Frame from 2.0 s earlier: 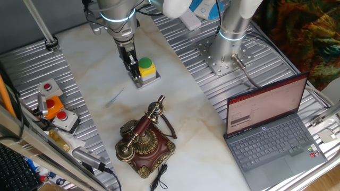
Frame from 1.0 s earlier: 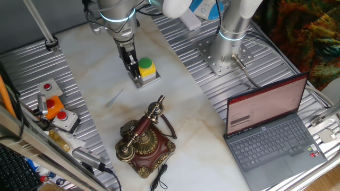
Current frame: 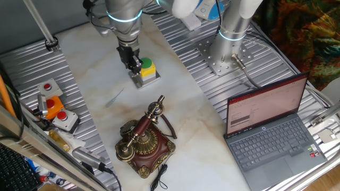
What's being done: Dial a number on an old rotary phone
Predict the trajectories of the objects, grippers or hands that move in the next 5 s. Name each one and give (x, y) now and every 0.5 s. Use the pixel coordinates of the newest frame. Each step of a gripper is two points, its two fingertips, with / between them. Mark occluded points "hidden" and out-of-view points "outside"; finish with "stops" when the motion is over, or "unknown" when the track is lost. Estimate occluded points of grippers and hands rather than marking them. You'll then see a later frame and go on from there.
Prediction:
gripper: (135, 74)/(127, 67) (131, 71)/(131, 71) (131, 71)/(131, 71) (131, 71)/(131, 71) (131, 71)/(131, 71) (131, 71)/(131, 71) (131, 71)/(131, 71) (132, 73)/(130, 70) (129, 73)/(129, 73) (120, 75)/(120, 75) (110, 79)/(110, 79)

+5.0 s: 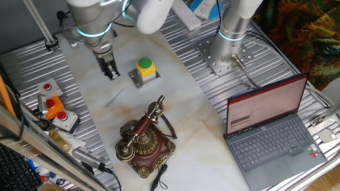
gripper: (110, 79)/(110, 79) (106, 79)/(106, 79) (105, 83)/(105, 83) (106, 89)/(106, 89) (105, 94)/(105, 94) (107, 98)/(107, 98) (109, 98)/(109, 98) (109, 98)/(109, 98) (113, 99)/(113, 99) stops

